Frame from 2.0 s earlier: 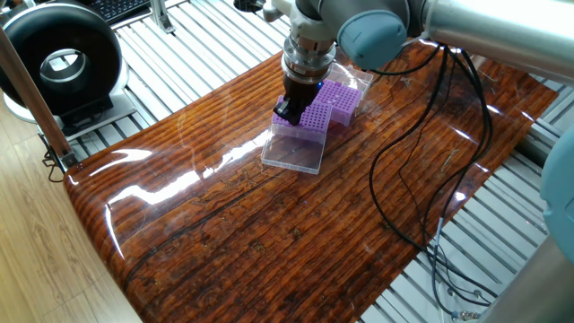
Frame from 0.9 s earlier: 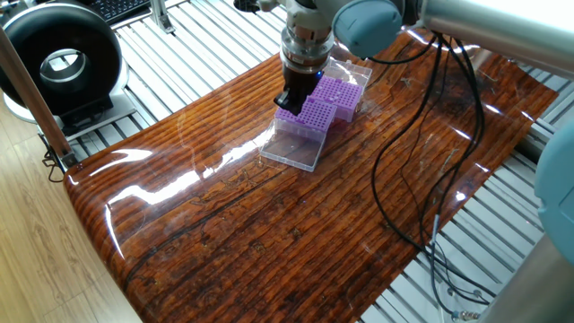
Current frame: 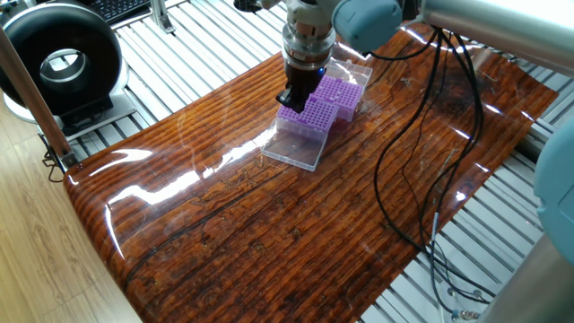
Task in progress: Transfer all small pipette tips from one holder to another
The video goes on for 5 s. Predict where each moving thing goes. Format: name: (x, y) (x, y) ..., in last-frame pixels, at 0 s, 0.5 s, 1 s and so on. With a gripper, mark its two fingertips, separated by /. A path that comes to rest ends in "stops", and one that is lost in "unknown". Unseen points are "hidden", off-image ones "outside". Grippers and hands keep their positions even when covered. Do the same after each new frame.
gripper: (299, 109)/(300, 109) (302, 107)/(302, 106) (306, 99)/(306, 99) (311, 86)/(312, 86) (316, 80)/(317, 80) (319, 79)/(319, 79) (319, 80)/(319, 80) (322, 81)/(323, 81) (324, 83)/(325, 82) stops

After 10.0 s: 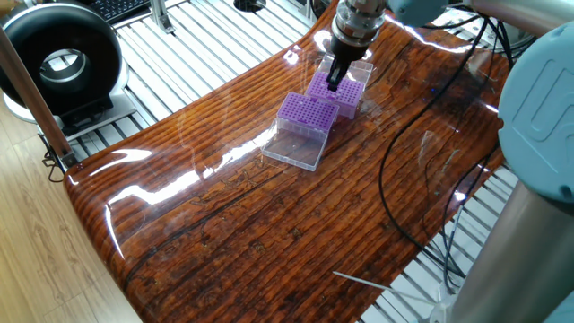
gripper: (333, 93)/(335, 88) (328, 96)/(331, 91) (321, 98)/(325, 93) (313, 102)/(317, 96) (306, 102)/(310, 97) (302, 101)/(307, 96) (305, 98)/(309, 94) (306, 96)/(309, 93) (303, 97)/(308, 92) (300, 100)/(304, 95) (296, 102)/(301, 96)

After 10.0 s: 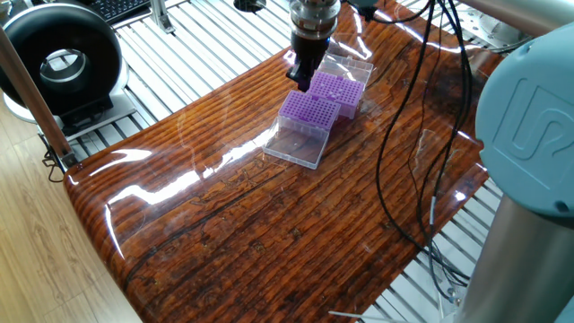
gripper: (302, 90)/(303, 90) (306, 81)/(306, 81) (313, 73)/(314, 73) (319, 72)/(319, 71) (323, 72)/(323, 71) (326, 73)/(327, 73) (327, 75)/(327, 74) (326, 77)/(326, 76) (324, 78)/(324, 77) stops

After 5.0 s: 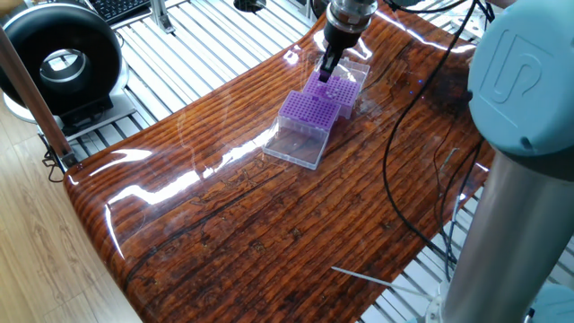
gripper: (321, 80)/(321, 80) (322, 85)/(325, 79) (324, 86)/(326, 79) (322, 84)/(325, 78) (309, 85)/(313, 79) (287, 90)/(291, 85) (263, 97)/(268, 92) (232, 110)/(237, 105) (214, 118)/(218, 113) (202, 123)/(206, 117) (199, 126)/(202, 120)

